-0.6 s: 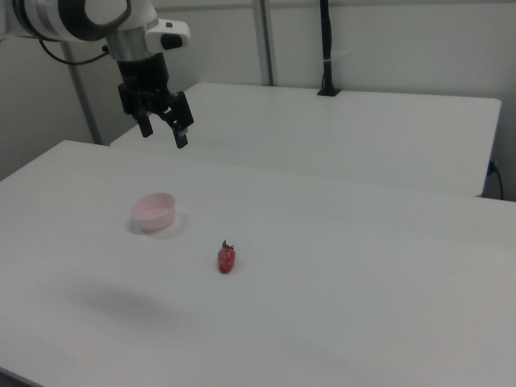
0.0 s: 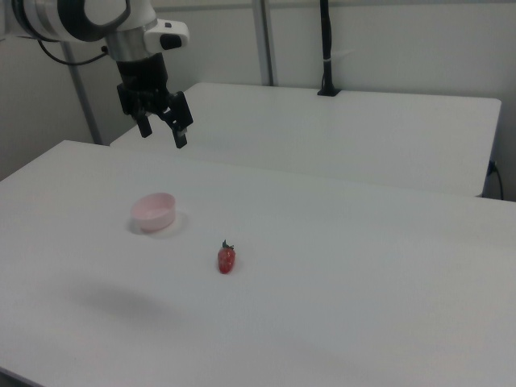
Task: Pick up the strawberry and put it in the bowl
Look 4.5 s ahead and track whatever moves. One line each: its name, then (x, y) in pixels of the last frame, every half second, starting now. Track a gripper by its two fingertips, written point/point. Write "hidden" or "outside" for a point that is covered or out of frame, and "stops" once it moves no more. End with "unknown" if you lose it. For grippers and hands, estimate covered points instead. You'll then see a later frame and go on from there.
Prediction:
red strawberry: (227, 258) (227, 258) (227, 258) (227, 258) (227, 258) (227, 255) (213, 241) (182, 217) (154, 196) (152, 207)
gripper: (179, 145)/(148, 135) (183, 145)/(148, 138) (230, 210)/(194, 206) (241, 251)/(206, 250) (234, 260)/(203, 258) (235, 258)/(220, 257) (218, 223)/(204, 222) (167, 198)/(157, 193) (161, 195)/(151, 188) (169, 177)/(150, 166)

